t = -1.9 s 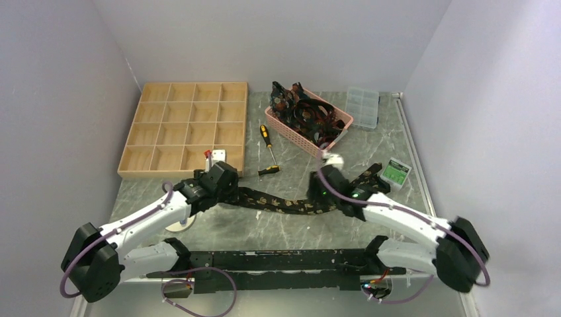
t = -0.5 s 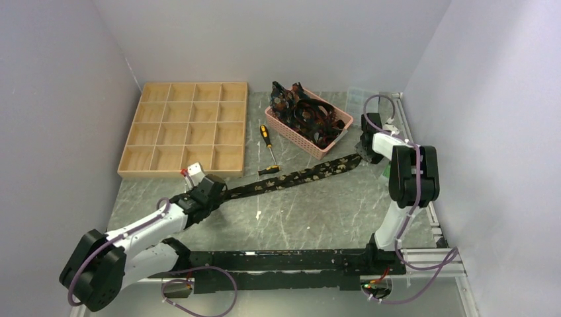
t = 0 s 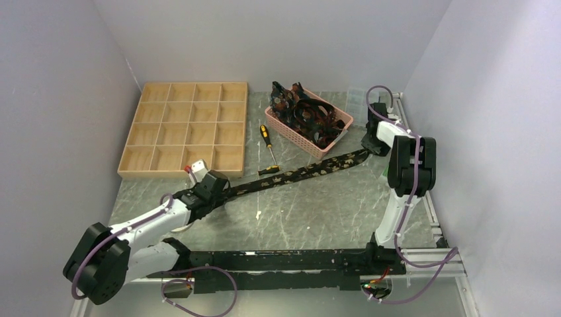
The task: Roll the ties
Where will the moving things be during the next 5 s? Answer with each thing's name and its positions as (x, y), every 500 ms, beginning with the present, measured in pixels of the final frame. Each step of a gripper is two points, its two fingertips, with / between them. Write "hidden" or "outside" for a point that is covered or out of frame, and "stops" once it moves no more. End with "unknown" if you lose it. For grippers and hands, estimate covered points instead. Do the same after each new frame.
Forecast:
robot's left gripper: (218, 197)/(218, 197) (214, 202)/(221, 199) (208, 203)/(224, 196) (206, 190)/(226, 182) (205, 194)/(225, 185) (204, 198)/(224, 189) (205, 205)/(225, 196) (205, 206)/(225, 197) (216, 200)/(229, 194) (216, 196)/(217, 196) (200, 195)/(217, 185)
robot's right gripper: (370, 151)/(372, 153) (369, 145)/(382, 154) (371, 138)/(381, 146) (373, 138)/(379, 142) (372, 140)/(380, 146) (377, 144)/(378, 145) (378, 155)/(379, 156) (359, 141)/(370, 149) (304, 159)/(314, 162) (280, 166)/(290, 166) (278, 170)/(289, 170)

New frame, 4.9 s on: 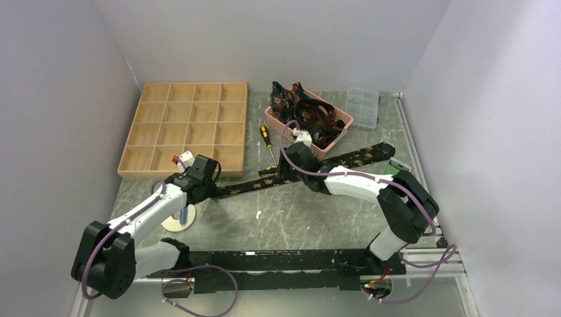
robot's left gripper: (203, 195)/(211, 189) (221, 186)/(243, 183) (239, 185)/(251, 184) (244, 185)/(244, 185) (220, 190)/(220, 190) (216, 185)/(236, 180) (211, 192)/(231, 185) (210, 194)/(230, 187) (209, 194)/(229, 187) (209, 194)/(229, 187) (222, 194)/(226, 193)
robot's right gripper: (277, 169)/(288, 169) (288, 176)/(299, 176) (295, 177)/(307, 177) (297, 175)/(309, 175) (298, 175)/(309, 175) (325, 163)/(337, 169) (352, 155)/(363, 163) (356, 156)/(360, 159) (366, 152)/(366, 152) (363, 147)/(375, 156) (297, 162)/(302, 163)

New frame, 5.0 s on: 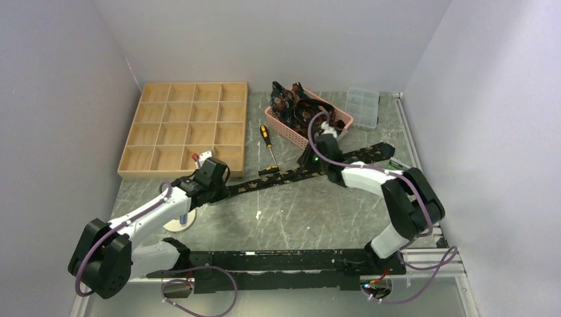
robot's left gripper: (221, 194)/(226, 193) (215, 195)/(215, 195) (211, 187)/(215, 185) (204, 193)/(208, 190) (204, 187)/(205, 186) (211, 191)/(211, 191) (209, 189)/(209, 189) (196, 195)/(206, 188) (197, 195)/(208, 189) (205, 191)/(208, 190) (207, 189)/(208, 189)
robot's right gripper: (298, 161)/(303, 162) (287, 169)/(291, 170) (287, 170)/(292, 171) (293, 171)/(297, 172) (290, 174)/(294, 175) (289, 174)/(293, 175) (279, 172)/(283, 173) (280, 175)/(284, 175) (278, 174)/(282, 174) (278, 174)/(282, 175) (257, 179)/(258, 179)

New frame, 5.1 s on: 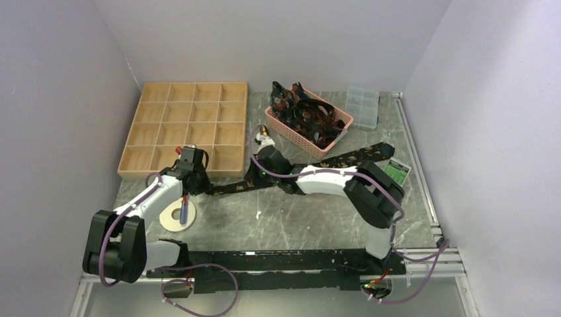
robot's left gripper: (207, 189)/(208, 189) (209, 189)/(209, 189) (230, 180)/(230, 180) (232, 182)/(233, 182) (225, 181)/(226, 181) (220, 186)/(220, 186) (219, 186)/(219, 186) (217, 186)/(218, 186) (222, 180)/(222, 180) (233, 181)/(233, 181) (238, 179)/(238, 179)
robot's right gripper: (245, 178)/(245, 178) (232, 189)/(232, 189) (231, 189)/(231, 189) (245, 190)/(247, 189) (239, 191)/(241, 191) (242, 200)/(245, 200) (235, 191)/(237, 191) (240, 191)/(242, 191) (237, 184)/(239, 184) (238, 184)/(240, 184) (248, 185)/(252, 185)

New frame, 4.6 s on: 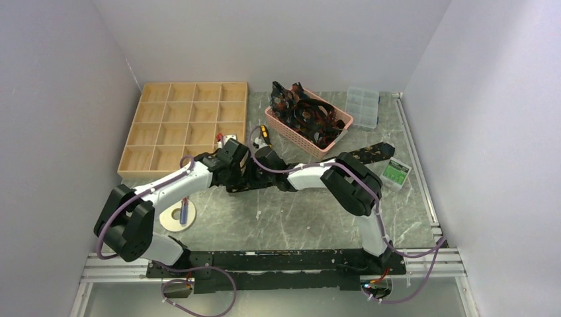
robot's left gripper: (234, 180)/(235, 180) (238, 180)/(238, 180) (225, 183)/(225, 183) (219, 187)/(219, 187) (218, 186)/(218, 186) (217, 186)/(217, 186) (217, 186)/(217, 186) (218, 178)/(218, 178) (229, 179)/(229, 179) (236, 179)/(243, 179) (236, 175)/(254, 176)
robot's right gripper: (239, 185)/(241, 185) (249, 185)/(252, 185) (231, 192)/(234, 192) (224, 189)/(226, 189) (233, 190)/(236, 190) (230, 199)/(230, 199) (229, 190)/(230, 190) (241, 195)/(243, 195) (270, 197)/(271, 197) (276, 197)/(278, 198) (274, 197)/(278, 197)

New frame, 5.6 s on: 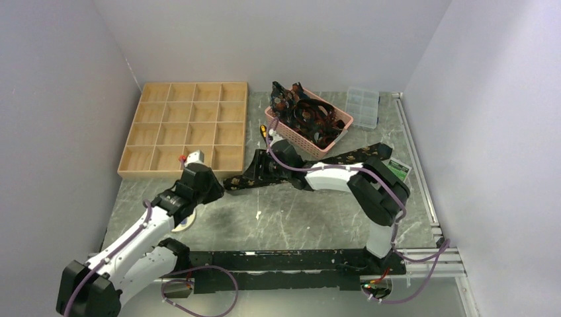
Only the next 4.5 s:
robot's left gripper: (217, 191)/(223, 188) (226, 198)/(226, 198) (227, 197)/(227, 197) (225, 188)/(225, 188) (228, 191)/(228, 191) (232, 193)/(232, 193) (227, 186)/(227, 186) (222, 190)/(222, 190) (211, 185)/(225, 176) (220, 185)/(232, 179)

